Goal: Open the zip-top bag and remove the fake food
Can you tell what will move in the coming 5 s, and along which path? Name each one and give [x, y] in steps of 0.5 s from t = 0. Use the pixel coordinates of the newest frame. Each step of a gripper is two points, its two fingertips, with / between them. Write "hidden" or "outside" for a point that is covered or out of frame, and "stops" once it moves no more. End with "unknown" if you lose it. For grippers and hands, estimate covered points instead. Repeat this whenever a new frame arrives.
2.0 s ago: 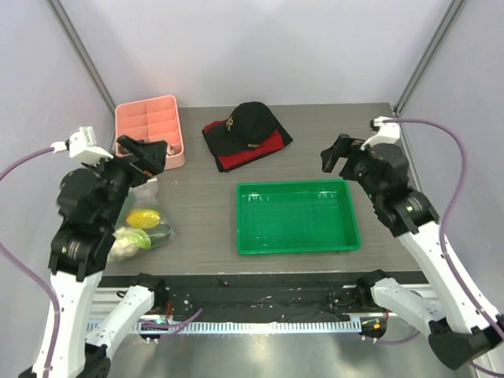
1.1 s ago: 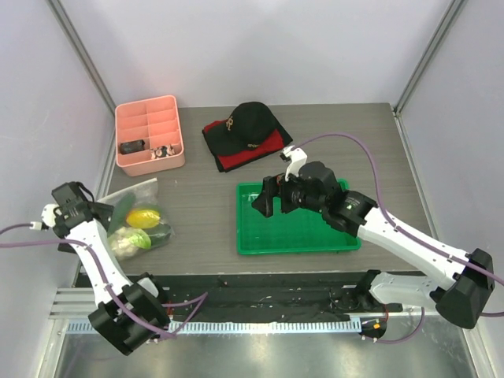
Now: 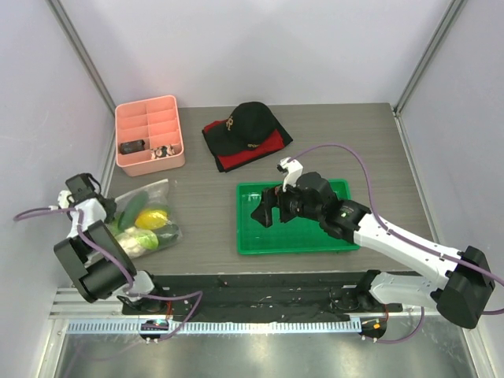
clear zip-top bag of fake food: [143, 221] [179, 234] [182, 235] [182, 235] [183, 234] [184, 234] [184, 234] [184, 234] [187, 235] [156, 223] [161, 223]
robot's left gripper: [112, 216]/[113, 212] [146, 226]/[154, 206] [118, 247]/[123, 218] [133, 245]/[133, 218] [138, 228]/[138, 226] [157, 182]/[157, 182] [125, 219]/[135, 193] [137, 228]/[142, 204] [150, 206]/[151, 205] [127, 191]/[127, 190] [152, 198]/[152, 197]
robot's right gripper: [252, 214]/[273, 204] [251, 215]/[272, 205] [249, 218]/[270, 208] [251, 220]/[271, 209] [248, 223]/[268, 212] [226, 206]/[244, 191] [218, 204]/[239, 195] [210, 215]/[231, 204] [208, 217]/[228, 204] [177, 239]/[194, 217] [184, 213]/[203, 204]

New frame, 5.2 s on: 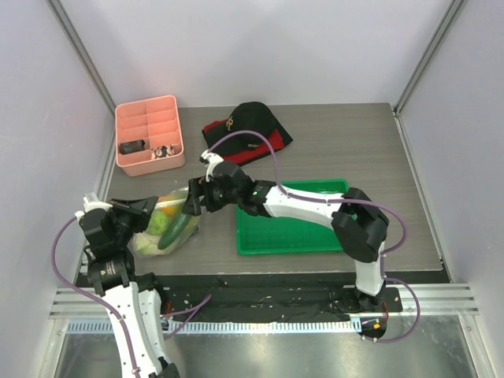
clear zip-top bag of fake food: [165, 224] [180, 232] [189, 216] [189, 215] [188, 212] [186, 217] [190, 228] [191, 235] stops
robot's left gripper: [155, 198]/[156, 198] [172, 203]/[172, 203] [180, 199]/[180, 198] [182, 199]/[183, 198] [180, 207]/[180, 206] [173, 212]/[171, 196] [164, 206]/[179, 192] [171, 185]/[184, 183] [122, 217]/[135, 197] [133, 218]/[135, 213] [138, 216]/[138, 216]
robot's right gripper: [183, 211]/[200, 204] [172, 209]/[191, 198] [208, 215]/[229, 198] [179, 239]/[201, 218] [169, 235]/[192, 213] [176, 219]/[183, 213] [198, 208]/[199, 207] [194, 227]/[194, 226] [195, 225]/[195, 224] [196, 226]/[196, 224] [204, 225]/[209, 211]

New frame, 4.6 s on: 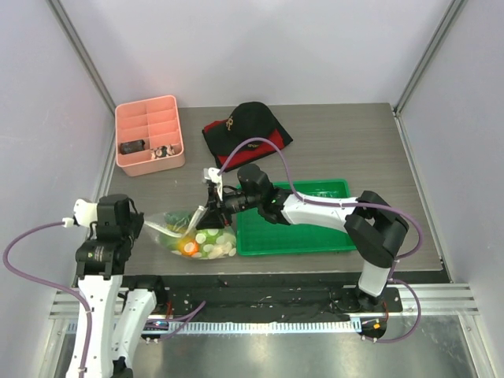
robot's left gripper: [136, 216]/[137, 216] [136, 217]/[136, 217] [135, 219]/[135, 219] [170, 190]/[177, 187] [183, 199]/[189, 201] [186, 201]/[192, 203] [185, 200]/[197, 204] [175, 195]/[191, 191] [184, 191]/[199, 187] [188, 193]/[197, 185] [188, 200]/[196, 190]
robot's right gripper: [197, 227]/[197, 223] [211, 222]/[216, 211] [207, 227]/[210, 218] [204, 221]/[204, 221] [204, 217]/[204, 217] [195, 210]/[195, 210] [197, 210]/[197, 210] [196, 210]/[196, 210] [198, 210]/[198, 210] [198, 210]/[198, 210] [197, 205]/[197, 205]

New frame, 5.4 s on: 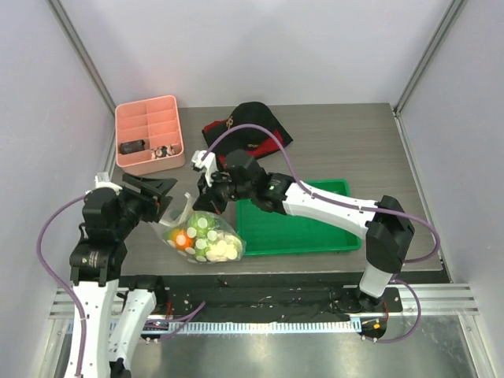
clear zip-top bag of fake food: [198, 234] [200, 235] [201, 236] [200, 239] [180, 236] [169, 234] [171, 233] [168, 228] [176, 225] [183, 225] [187, 229]
robot's left gripper: [171, 195]/[174, 179] [176, 212]/[178, 193] [191, 213]/[194, 194] [185, 207]/[185, 206] [153, 207]/[153, 206] [166, 214]/[166, 213] [161, 203]/[161, 202] [157, 198]/[158, 197] [155, 199]/[155, 198] [141, 210]/[156, 199] [169, 193]/[183, 193]
robot's right gripper: [195, 207]/[195, 207] [196, 208]/[196, 208] [192, 214]/[192, 214] [190, 221]/[195, 207] [176, 235]/[182, 219] [188, 213]/[195, 202] [177, 228]/[186, 203] [160, 221]/[170, 198] [156, 214]/[162, 204] [177, 201]/[177, 201] [180, 221]/[180, 221]

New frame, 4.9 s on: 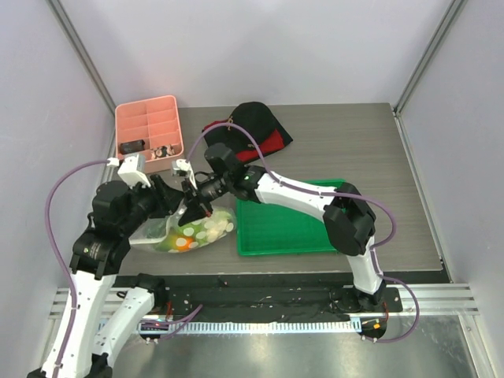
clear zip-top bag of fake food: [186, 230] [190, 227] [191, 227] [188, 227] [184, 233] [182, 237] stops
robot's left gripper: [172, 193]/[183, 192] [182, 198]/[188, 199] [180, 199]/[189, 201] [179, 200]/[179, 200] [184, 207]/[184, 207] [183, 209]/[188, 210] [178, 199]/[185, 201] [182, 195]/[189, 198] [184, 195]/[186, 196] [183, 198]/[184, 198] [184, 196]/[189, 197]
robot's right gripper: [179, 223]/[179, 223] [185, 215]/[185, 215] [186, 215]/[186, 215] [188, 213]/[188, 202] [190, 208]/[187, 192] [185, 202]/[185, 202] stops

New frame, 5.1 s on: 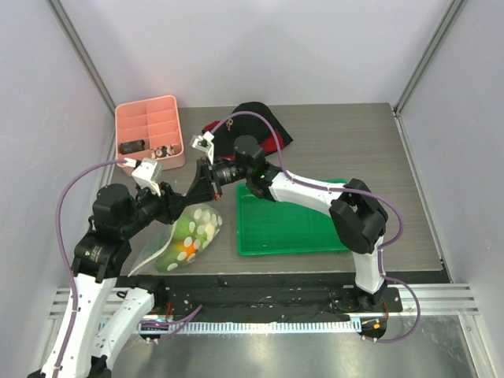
clear zip-top bag of fake food: [180, 239] [180, 240] [180, 240] [180, 240] [180, 240] [188, 223] [194, 210] [192, 217] stops
robot's left gripper: [183, 195]/[189, 198] [183, 194]/[187, 195] [183, 198]/[185, 199] [181, 198]/[184, 199] [183, 198]/[183, 198] [180, 204]/[181, 204] [167, 231]/[167, 231] [168, 257]/[171, 256] [173, 210]/[179, 208] [175, 210]/[181, 209] [187, 207]/[187, 207]
robot's right gripper: [182, 204]/[182, 204] [183, 205]/[183, 205] [183, 205]/[183, 205] [183, 206]/[183, 206] [182, 204]/[182, 204] [190, 181]/[190, 181] [193, 166]/[193, 166] [188, 172]/[188, 172] [189, 179]/[189, 179] [189, 180]/[189, 180] [189, 181]/[193, 178]

